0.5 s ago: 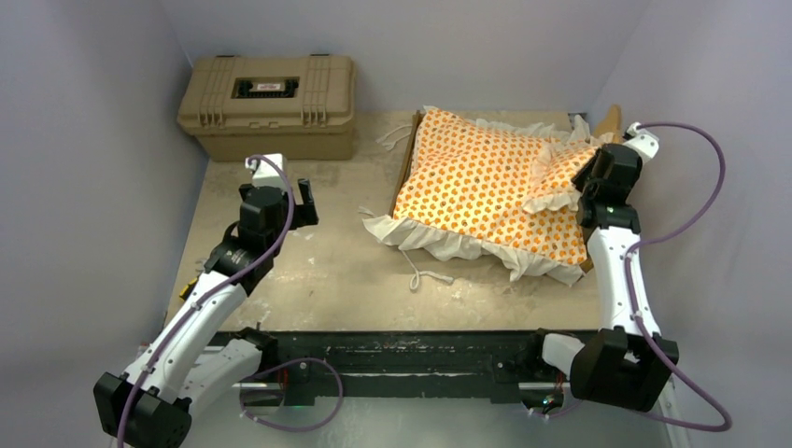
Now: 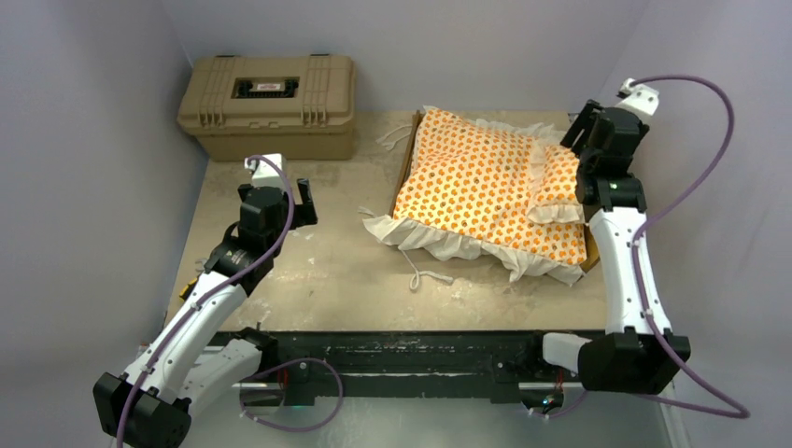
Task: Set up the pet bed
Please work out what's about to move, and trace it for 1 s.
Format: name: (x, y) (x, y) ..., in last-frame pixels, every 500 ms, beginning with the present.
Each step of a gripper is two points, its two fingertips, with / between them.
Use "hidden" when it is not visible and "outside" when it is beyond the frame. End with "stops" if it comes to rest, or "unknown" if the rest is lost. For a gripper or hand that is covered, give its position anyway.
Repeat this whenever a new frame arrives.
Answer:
robot's right gripper: (581, 129)/(611, 142) (555, 177)/(580, 190) (575, 138)/(613, 159)

